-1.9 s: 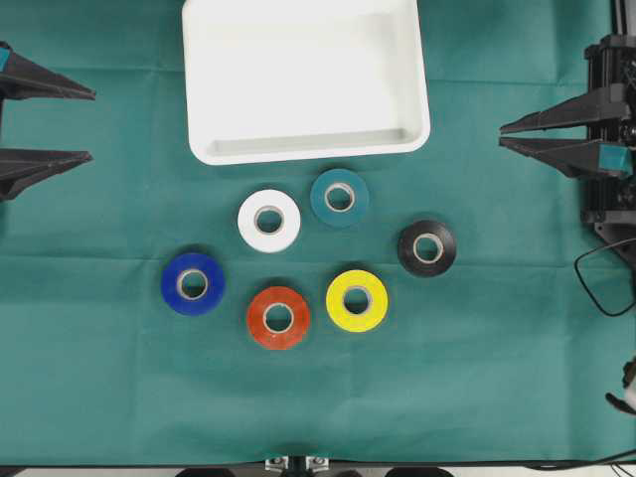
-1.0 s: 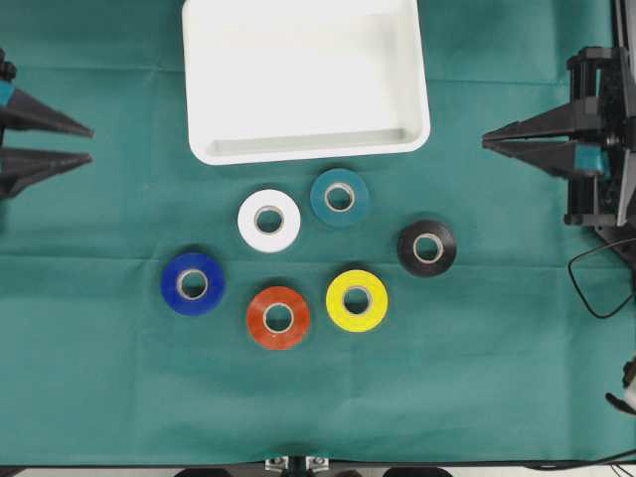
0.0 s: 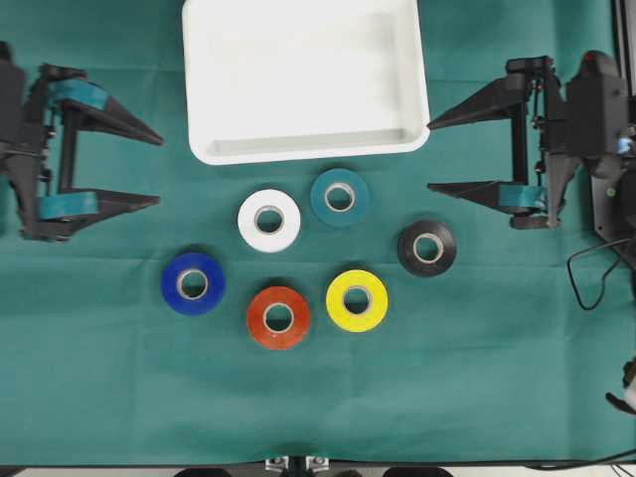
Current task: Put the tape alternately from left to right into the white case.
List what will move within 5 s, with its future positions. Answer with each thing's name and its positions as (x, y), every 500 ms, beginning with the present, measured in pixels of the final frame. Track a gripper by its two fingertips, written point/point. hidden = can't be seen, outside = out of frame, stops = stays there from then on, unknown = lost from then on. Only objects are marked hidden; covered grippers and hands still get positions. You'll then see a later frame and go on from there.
black tape roll: (427, 248) (427, 248) (427, 248) (427, 248) (427, 248) (427, 248) (427, 248) (427, 248) (427, 248) (424, 244) (419, 239)
robot's left gripper: (160, 146)/(155, 198) (193, 165)/(190, 212) (199, 168)/(197, 214) (197, 169)/(197, 215) (197, 171)/(196, 217) stops
robot's right gripper: (437, 192)/(437, 120) (422, 199)/(422, 130) (405, 204)/(406, 138) (405, 211)/(407, 147) (403, 257)/(401, 194) (405, 265)/(404, 203) (424, 263)/(424, 202) (428, 250)/(431, 193) (422, 253)/(426, 198) (419, 234)/(421, 218) (413, 229)/(414, 213)

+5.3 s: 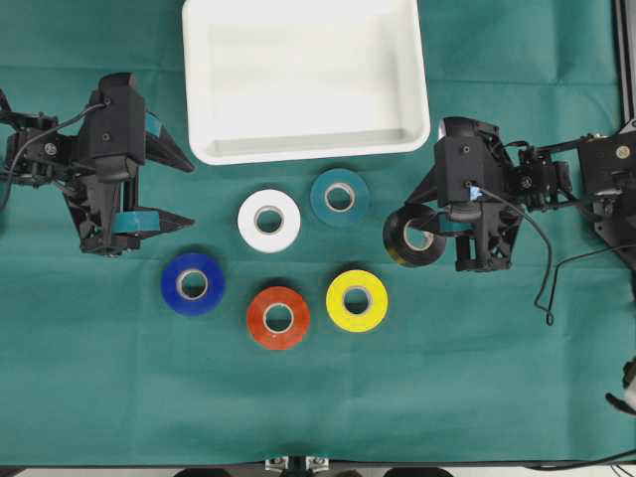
black tape roll: (414, 236) (392, 144) (370, 62) (361, 32) (367, 27) (364, 32) (362, 41) stops
robot's left gripper: (193, 173)/(192, 219) (193, 173)/(192, 218) (193, 173)/(192, 219) (193, 174)/(192, 220) (193, 175)/(192, 220) (193, 176)/(192, 221) (193, 177)/(191, 222) (191, 180)/(189, 225) (190, 181)/(188, 226) (181, 184)/(182, 228) (181, 186)/(181, 229)
robot's right gripper: (412, 225)/(412, 207) (392, 145)/(395, 129) (371, 47)/(378, 31) (363, 14)/(371, 0) (370, 15)/(378, 2) (360, 30)/outside (362, 29)/outside (346, 104)/(362, 51) (344, 175)/(349, 119) (358, 230)/(356, 173) (370, 236)/(370, 181)

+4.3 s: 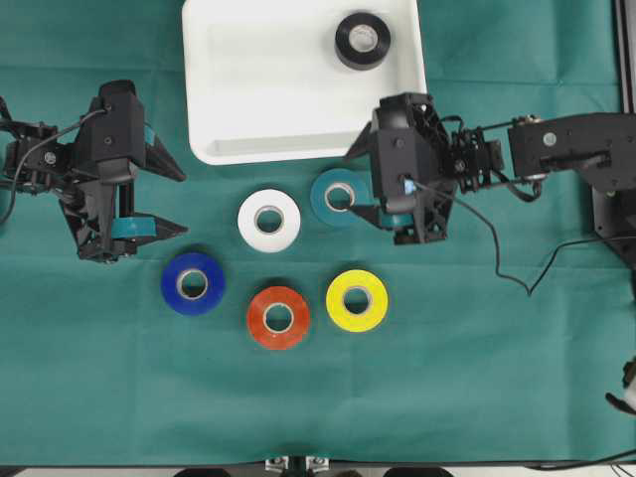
blue tape roll: (193, 284) (193, 284) (193, 284) (193, 284) (193, 284) (192, 285) (189, 288) (187, 291) (185, 291) (187, 269) (209, 201)
robot's left gripper: (185, 183)/(185, 227) (181, 185)/(181, 229) (178, 206)/(179, 248) (180, 236)/(183, 276) (182, 241)/(187, 281) (189, 244)/(194, 283) (186, 266)/(187, 271) (187, 270)/(188, 275) (184, 269)/(184, 274) (189, 246)/(190, 251) (208, 172)/(209, 177)
robot's right gripper: (350, 212)/(349, 155) (368, 236)/(369, 181) (370, 236)/(370, 181) (370, 236)/(370, 181) (370, 239)/(370, 184) stops

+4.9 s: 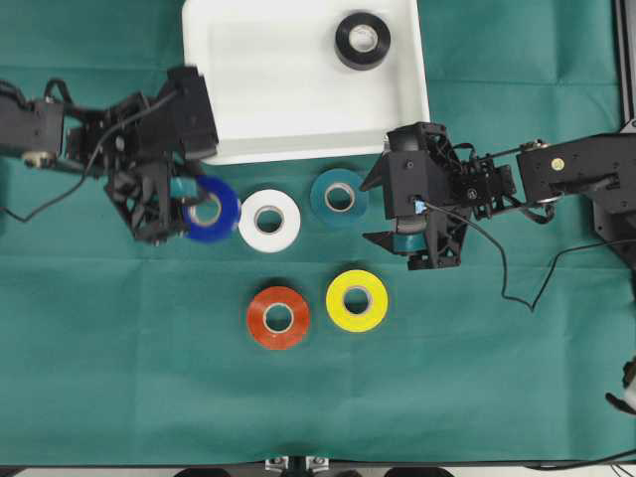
blue tape roll: (207, 209) (219, 170) (232, 132) (243, 102) (248, 102) stops
robot's left gripper: (207, 186)/(208, 191) (215, 106)/(216, 111) (238, 86)/(239, 91) (242, 78)/(244, 89) (232, 61)/(244, 109) (226, 105)/(231, 155) (229, 178)/(222, 230) (226, 207)/(217, 260) stops
robot's right gripper: (367, 241)/(366, 186) (366, 242)/(366, 186) (364, 243)/(363, 187) (364, 243)/(363, 187) (364, 243)/(363, 187) (363, 243)/(363, 187) (363, 243)/(362, 187) (363, 242)/(363, 187) (363, 244)/(363, 189) (349, 245)/(350, 192) (343, 240)/(345, 187)

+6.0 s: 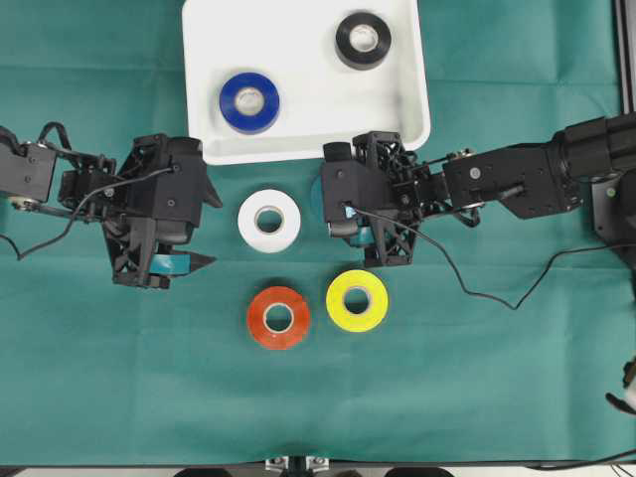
teal tape roll: (340, 198) (339, 190) (326, 196) (317, 152) (324, 90) (323, 85) (322, 87) (325, 91) stops
robot's right gripper: (339, 230)/(341, 191) (336, 220)/(337, 202) (325, 232)/(325, 212) (316, 188)/(316, 168) (317, 123)/(321, 105) (316, 115)/(320, 97) (314, 115)/(318, 97) (310, 130)/(321, 82) (311, 135)/(321, 87) (319, 182)/(323, 130) (336, 232)/(334, 178)

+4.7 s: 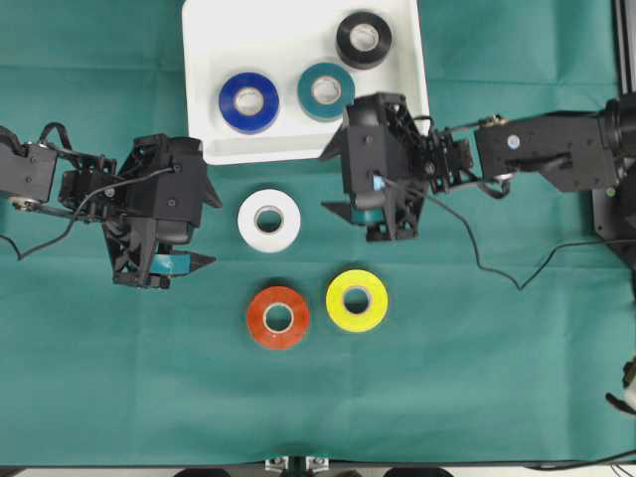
white tape roll: (268, 221) (268, 221) (268, 221) (268, 221) (268, 221) (268, 221) (268, 221) (266, 222) (261, 227) (259, 200) (257, 182)
robot's left gripper: (220, 209)/(212, 260) (220, 209)/(212, 260) (226, 215)/(218, 266) (256, 236)/(244, 285) (269, 236)/(256, 284) (274, 221)/(264, 269) (274, 225)/(264, 271) (264, 244)/(263, 249) (263, 249)/(262, 254) (256, 244)/(255, 249) (258, 161)/(258, 166)
robot's right gripper: (324, 206)/(325, 153) (346, 238)/(344, 185) stops

